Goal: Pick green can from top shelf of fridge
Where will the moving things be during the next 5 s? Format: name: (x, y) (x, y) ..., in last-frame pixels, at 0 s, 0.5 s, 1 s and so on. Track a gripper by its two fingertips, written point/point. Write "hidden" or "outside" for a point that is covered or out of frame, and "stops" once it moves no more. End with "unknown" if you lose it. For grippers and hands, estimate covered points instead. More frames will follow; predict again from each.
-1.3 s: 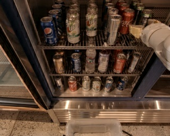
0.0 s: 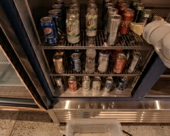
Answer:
green soda can: (144, 22) (144, 22) (144, 22) (144, 22) (144, 22) (144, 22) (143, 22) (142, 22) (140, 22) (140, 22) (142, 21)
robot gripper: (131, 26)/(155, 19) (133, 24)/(156, 18) (134, 23)/(157, 17) (134, 23)/(158, 17) (134, 23)/(158, 17) (134, 22)/(157, 17) (134, 22)/(155, 16) (134, 22)/(151, 16) (134, 21)/(149, 17) (134, 21)/(149, 17) (135, 20)/(151, 16)

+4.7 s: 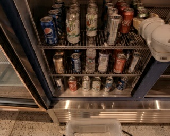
green soda can: (140, 22) (142, 21) (143, 21) (144, 20) (144, 20) (146, 18) (148, 17) (148, 21) (147, 24) (145, 27) (146, 24)
robot gripper: (134, 21)/(149, 16) (136, 20)/(151, 16) (137, 19)/(152, 15) (137, 19)/(153, 15) (137, 18)/(153, 15) (138, 16)/(155, 12) (140, 14)/(157, 11) (140, 18)/(157, 15) (138, 22)/(156, 18) (137, 24)/(154, 20) (137, 22)/(156, 17)

